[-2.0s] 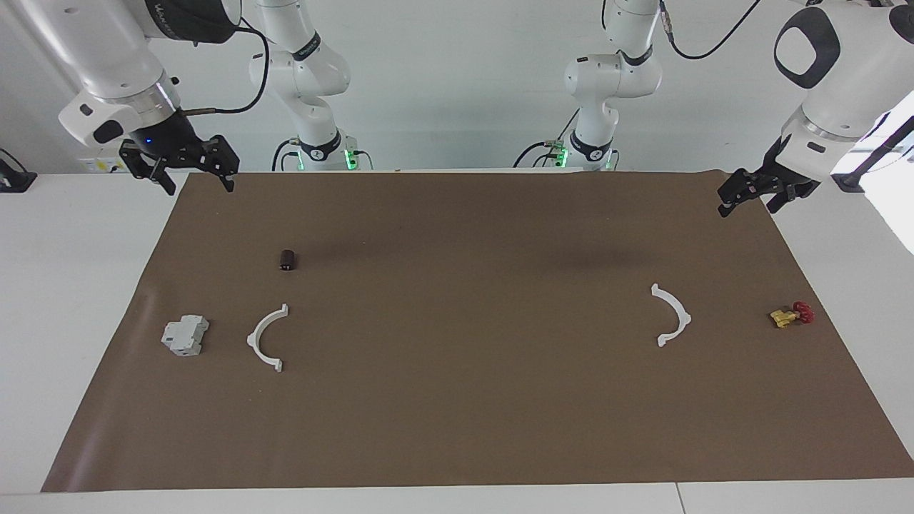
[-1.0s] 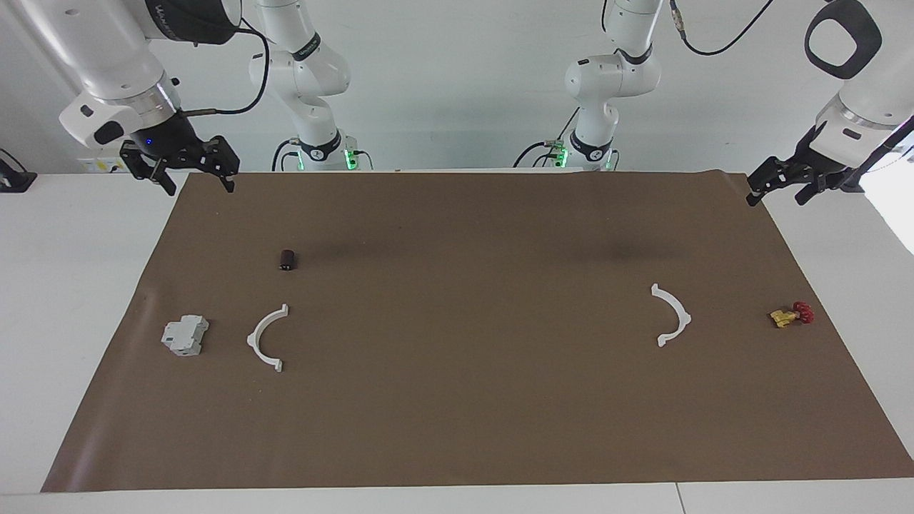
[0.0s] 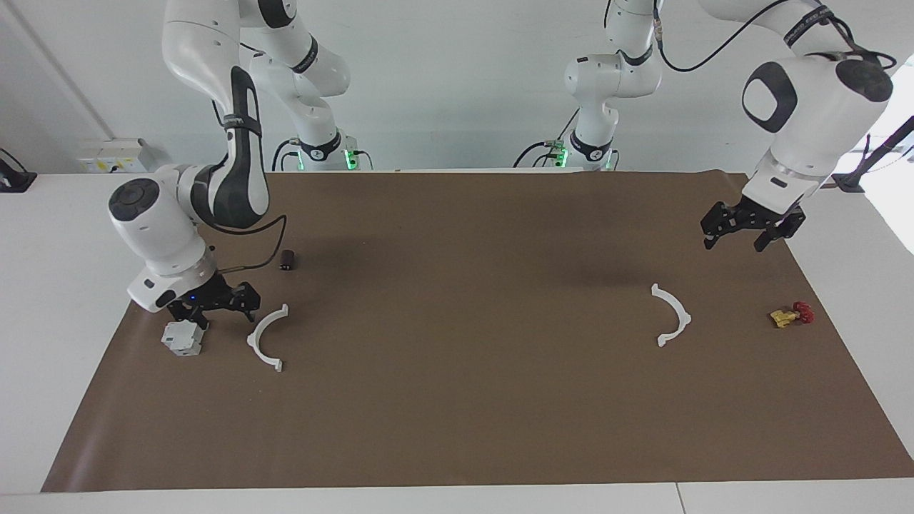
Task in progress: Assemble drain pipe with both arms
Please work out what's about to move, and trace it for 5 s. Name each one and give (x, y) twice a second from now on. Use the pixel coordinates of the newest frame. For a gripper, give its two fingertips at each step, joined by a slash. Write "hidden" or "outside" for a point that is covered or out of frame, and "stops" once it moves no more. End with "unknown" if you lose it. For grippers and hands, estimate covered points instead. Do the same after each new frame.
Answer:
white half-ring pipe clamp: (267, 337) (267, 337) (268, 337) (286, 333) (352, 325) (419, 317) (472, 312) (462, 322) stops
white half-ring pipe clamp: (671, 314) (671, 314) (671, 314) (663, 312) (639, 309) (615, 307) (587, 306) (537, 315) (523, 321) (515, 330) (504, 331)
robot's left gripper: (713, 244)/(760, 245) (687, 302)/(729, 303) (666, 315)/(703, 318) (677, 320)/(687, 320) (680, 315)/(688, 315) (661, 306)/(670, 305) (587, 304)/(595, 302) (545, 315)/(554, 314) (532, 323)/(541, 322) (526, 335)/(535, 334) (509, 334)/(518, 334)
robot's right gripper: (204, 324)/(249, 318) (227, 343)/(258, 336) (240, 346)/(260, 341) (261, 346)/(270, 343) (374, 331)/(383, 329) (437, 318)/(445, 317) (456, 316)/(465, 315) (394, 327)/(428, 327) (268, 281)/(317, 286) (208, 247)/(259, 253) (174, 190)/(227, 194)

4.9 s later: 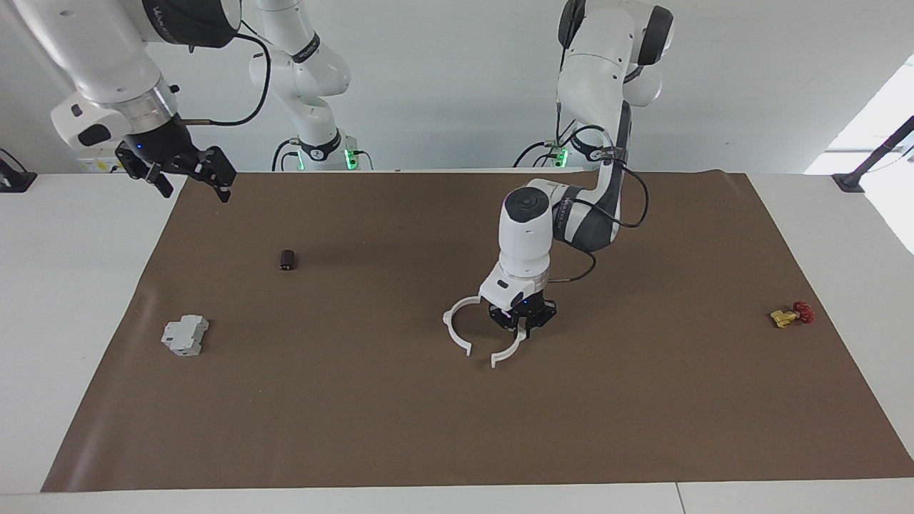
white half-ring pipe clamp: (507, 333) (495, 327) stops
robot's left gripper: (513, 336)/(522, 336) (503, 332)/(512, 332) (505, 330)/(514, 330) (503, 329)/(512, 330) (502, 329)/(511, 329) (500, 328)/(509, 329) (484, 325)/(522, 327) (526, 323)/(566, 321) (621, 294)/(661, 285) (691, 256)/(732, 249) (720, 211)/(764, 207)

